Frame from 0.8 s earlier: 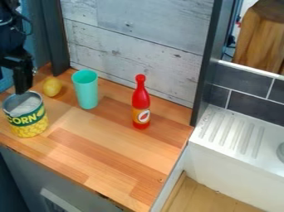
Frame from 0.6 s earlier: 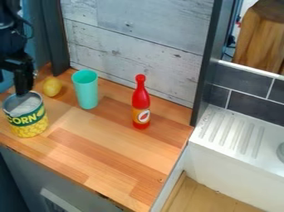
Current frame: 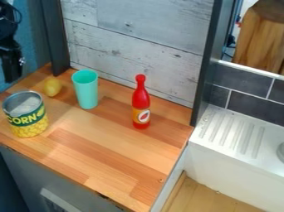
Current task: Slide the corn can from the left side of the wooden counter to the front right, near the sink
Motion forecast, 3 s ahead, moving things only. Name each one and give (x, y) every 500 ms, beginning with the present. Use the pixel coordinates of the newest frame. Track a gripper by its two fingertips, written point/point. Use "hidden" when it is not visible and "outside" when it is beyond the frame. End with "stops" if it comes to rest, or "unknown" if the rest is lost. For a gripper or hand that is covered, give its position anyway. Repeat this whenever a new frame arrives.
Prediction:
yellow and green corn can: (26, 114) (26, 114) (26, 114) (30, 118) (56, 134) (98, 156) (106, 161)
black robot gripper: (9, 82)/(15, 79) (3, 91)/(6, 88) (0, 100)/(1, 96) (3, 111)/(6, 108) (29, 123)/(35, 120) (85, 137)/(92, 134) (85, 123)/(93, 121)

